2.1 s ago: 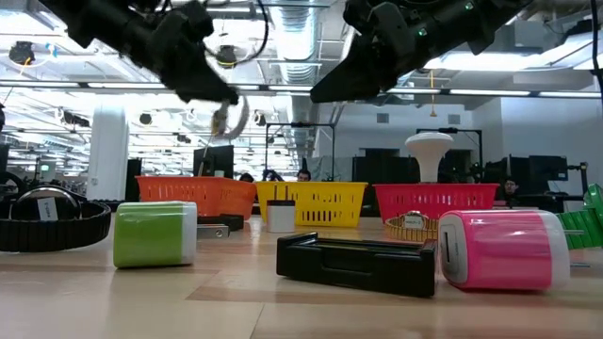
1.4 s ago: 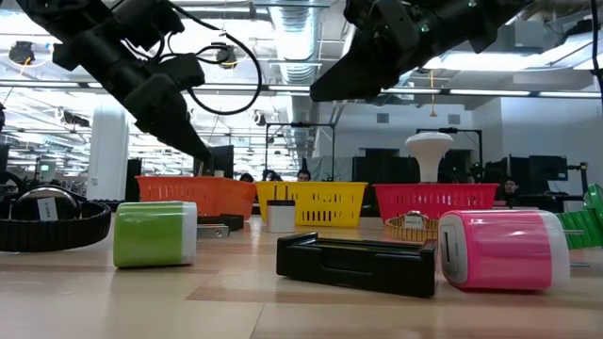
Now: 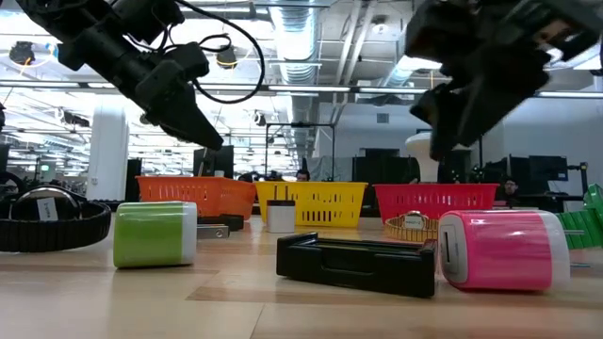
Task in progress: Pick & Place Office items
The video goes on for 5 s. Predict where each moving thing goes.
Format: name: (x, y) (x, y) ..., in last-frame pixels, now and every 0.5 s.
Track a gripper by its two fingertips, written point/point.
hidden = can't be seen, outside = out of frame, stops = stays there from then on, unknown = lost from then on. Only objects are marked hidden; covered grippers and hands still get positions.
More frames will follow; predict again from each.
robot's left gripper: (220, 148)/(221, 144) (223, 145)/(224, 141) (224, 143)/(225, 139) (227, 140)/(228, 136) (227, 140)/(228, 136) (228, 139)/(229, 134) (228, 138)/(230, 133) stops
robot's right gripper: (464, 149)/(437, 162) (517, 189)/(490, 197) (538, 243)/(511, 239) (540, 246)/(513, 241) (549, 242)/(525, 241) (466, 148)/(452, 150) (433, 159)/(428, 159) (419, 193)/(417, 192) (413, 203)/(415, 202) (407, 198)/(410, 197) (404, 154)/(401, 157)

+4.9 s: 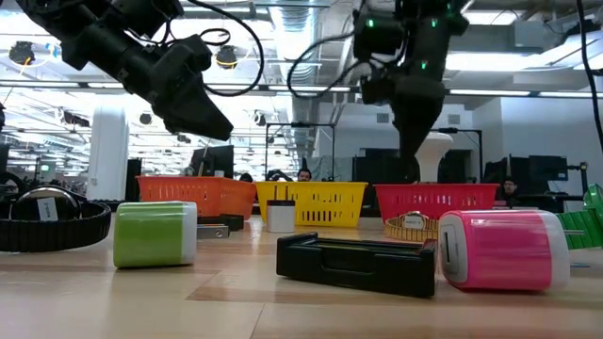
black wristwatch: (51, 220) (51, 220) (51, 220) (39, 221) (19, 222) (3, 222) (3, 222) (120, 135) hidden hidden hidden
robot's left gripper: (228, 138)/(231, 131) (213, 112)/(205, 95) (155, 134)/(132, 112) (120, 229)/(91, 225) (95, 158)/(41, 141) (37, 241)/outside (10, 246)/outside (139, 147)/(137, 146) (219, 140)/(219, 140) (216, 164)/(217, 167) (241, 132)/(242, 133)
robot's right gripper: (401, 163)/(400, 165) (421, 130)/(412, 132) (387, 97)/(379, 104) (384, 94)/(377, 101) stops

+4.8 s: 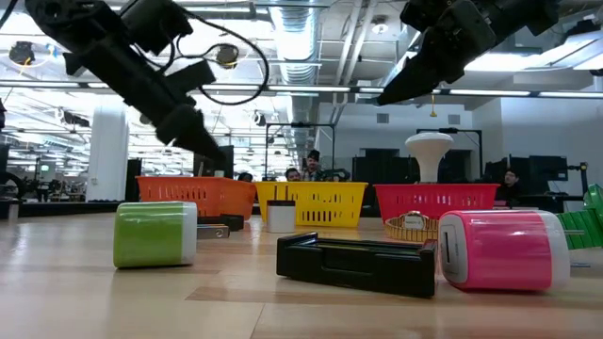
robot's left gripper: (222, 154)/(224, 158) (235, 121)/(226, 116) (279, 150)/(278, 145) (280, 185)/(285, 182) (277, 191)/(279, 189) (278, 190)/(279, 190) (279, 189)/(279, 189) (280, 186)/(280, 186) (296, 100)/(296, 100) (293, 157)/(293, 157) (290, 164)/(291, 164)

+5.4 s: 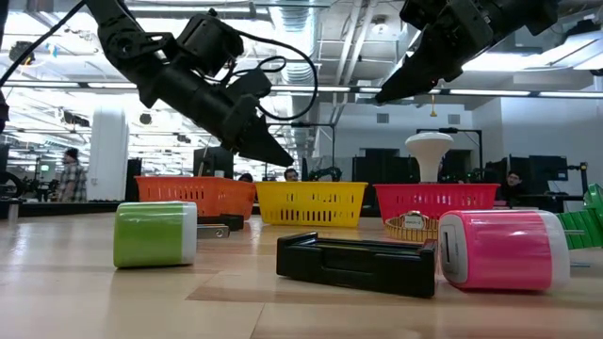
black digital clock: (356, 265) (356, 265) (356, 265) (356, 265) (356, 265) (356, 265) (356, 265) (352, 265) (360, 257) (376, 244) (388, 239)
pink USB charger: (504, 250) (504, 250) (504, 250) (504, 250) (504, 250) (504, 250) (504, 250) (504, 250) (504, 250) (507, 250) (519, 250)
robot's left gripper: (290, 164)/(292, 163) (294, 160)/(295, 158) (297, 111)/(296, 107) (273, 111)/(271, 106) (266, 117)/(264, 111) (273, 106)/(272, 99) stops
robot's right gripper: (381, 91)/(376, 99) (377, 84)/(375, 98) (362, 82)/(362, 102) (317, 58)/(325, 89) (347, 115)/(354, 153) (320, 109)/(342, 152) (331, 204)/(356, 217) (348, 250)/(371, 247) (344, 246)/(355, 242) (352, 289)/(350, 270) (358, 283)/(356, 272)

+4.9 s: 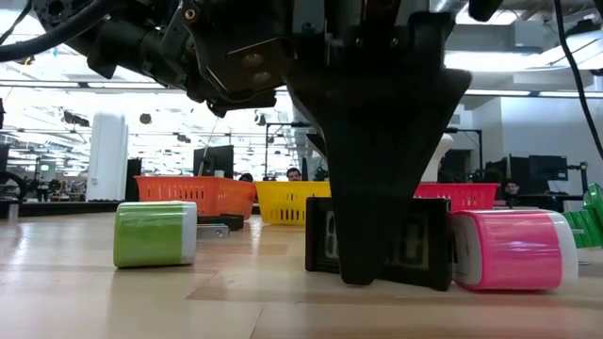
black digital clock: (379, 241) (425, 233) (432, 129) (422, 102) (450, 162) (448, 190) hidden hidden hidden hidden hidden
pink USB charger: (513, 250) (545, 250) stops
robot's left gripper: (276, 102)/(274, 96) (276, 102)/(274, 96) (276, 102)/(274, 96) (275, 103)/(274, 97) (276, 102)/(274, 95) (271, 112)/(270, 105) (257, 108)/(253, 98) (247, 96)/(240, 84) (247, 95)/(240, 83) (249, 92)/(242, 79) (249, 91)/(243, 78)
robot's right gripper: (357, 287)/(355, 272) (412, 268)/(409, 264) (401, 132)/(400, 132) (422, 107)/(423, 106) (443, 182)/(444, 181) (434, 200)/(437, 197) (412, 178)/(416, 178) (405, 160)/(405, 164) (401, 158)/(394, 164) (422, 235)/(413, 230) (412, 230)/(407, 226)

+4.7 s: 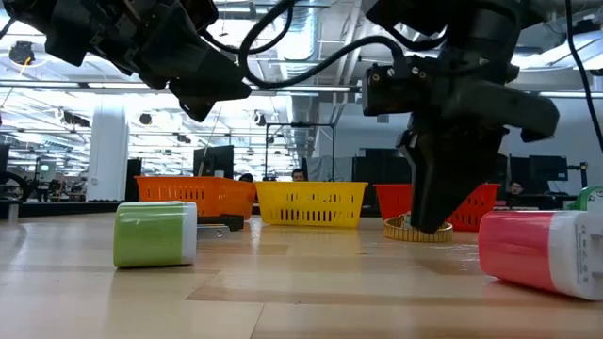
gold wristwatch: (418, 228) (418, 229) (418, 229) (398, 217) (331, 147) (322, 127) (313, 119) (306, 114) (306, 113) (307, 106) (309, 99)
robot's left gripper: (249, 92)/(242, 79) (249, 91)/(243, 78) (249, 91)/(243, 78) (249, 90)/(243, 77) (253, 80)/(240, 67) (274, 73)/(253, 82) (295, 78)/(277, 104) (296, 81)/(281, 106) (292, 90)/(287, 99) (295, 82)/(285, 103) (294, 76)/(289, 88)
robot's right gripper: (418, 232)/(412, 228) (417, 233)/(412, 231) (420, 260)/(414, 255) (400, 239)/(399, 239) (307, 129)/(307, 129) (314, 119)/(314, 119) (308, 114)/(308, 114) (287, 102)/(287, 102) (286, 99)/(286, 99) (290, 81)/(290, 81) (287, 69)/(287, 69)

